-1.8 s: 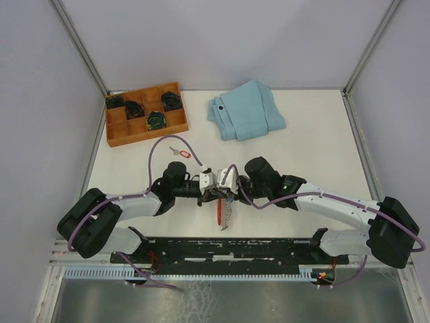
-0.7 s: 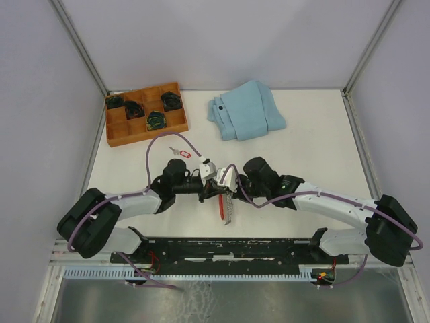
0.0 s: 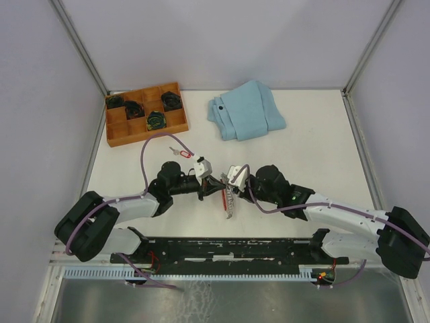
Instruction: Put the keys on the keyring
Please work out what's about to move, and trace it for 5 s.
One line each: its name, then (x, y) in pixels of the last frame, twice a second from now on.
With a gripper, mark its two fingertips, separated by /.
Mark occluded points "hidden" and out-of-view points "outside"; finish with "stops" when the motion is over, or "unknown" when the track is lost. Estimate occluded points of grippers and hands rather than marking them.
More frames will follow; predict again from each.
red-handled metal keyring holder: (227, 199) (226, 199) (226, 200) (227, 204) (225, 207) (224, 208) (224, 206) (223, 205) stops
robot's left gripper: (226, 186)/(226, 186) (225, 186)/(225, 186) (226, 187)/(226, 187) (226, 187)/(226, 189) (226, 189)/(227, 194) (229, 192)/(229, 196) (230, 194)/(230, 194) (228, 190)/(228, 190) (225, 187)/(225, 187) stops

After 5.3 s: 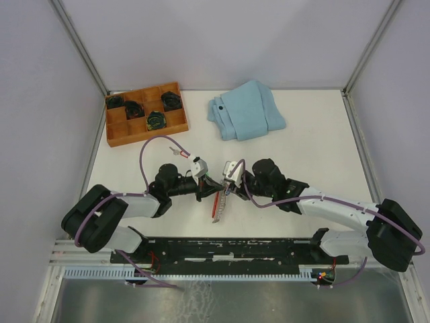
red-handled metal keyring holder: (220, 203) (220, 203) (217, 201) (223, 204) (224, 208) (222, 209) (224, 209) (222, 207) (220, 203) (223, 203) (229, 200)
key with blue tag: (228, 190) (228, 191) (228, 191) (230, 192) (230, 194) (230, 197) (230, 196) (229, 194) (228, 193) (232, 194) (243, 190)
robot's left gripper: (223, 188)/(223, 188) (224, 188)/(224, 188) (224, 186)/(224, 186) (224, 184)/(225, 186) (225, 188)/(226, 193) (226, 195)/(226, 195) (227, 192)/(227, 192) (224, 190)/(224, 190) (223, 185)/(223, 185) (224, 183)/(224, 183) (215, 166)/(219, 169)
robot's right gripper: (228, 190)/(229, 184) (227, 187)/(227, 187) (225, 189)/(225, 189) (227, 188)/(227, 188) (227, 189)/(227, 189) (227, 192)/(227, 192) (230, 192)/(230, 192) (228, 192)/(228, 192) (226, 192)/(226, 192) (227, 190)/(227, 190) (239, 188)/(239, 188)

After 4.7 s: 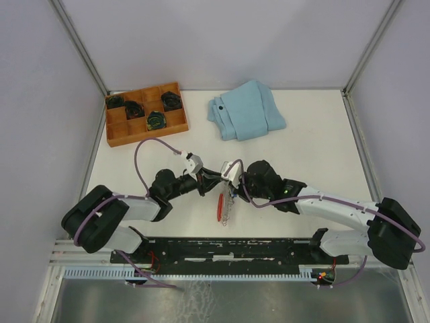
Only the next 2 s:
red-handled metal keyring holder: (224, 205) (233, 195) (236, 191) stops
key with blue tag: (234, 194) (251, 187) (257, 183) stops
robot's left gripper: (223, 175)/(224, 177) (199, 158)/(208, 162) (161, 162)/(178, 158) (138, 157)/(158, 156) (140, 165)/(162, 168)
robot's right gripper: (231, 189)/(231, 189) (253, 183)/(253, 183) (264, 166)/(286, 163) (294, 164)/(319, 165) (294, 166)/(319, 168)

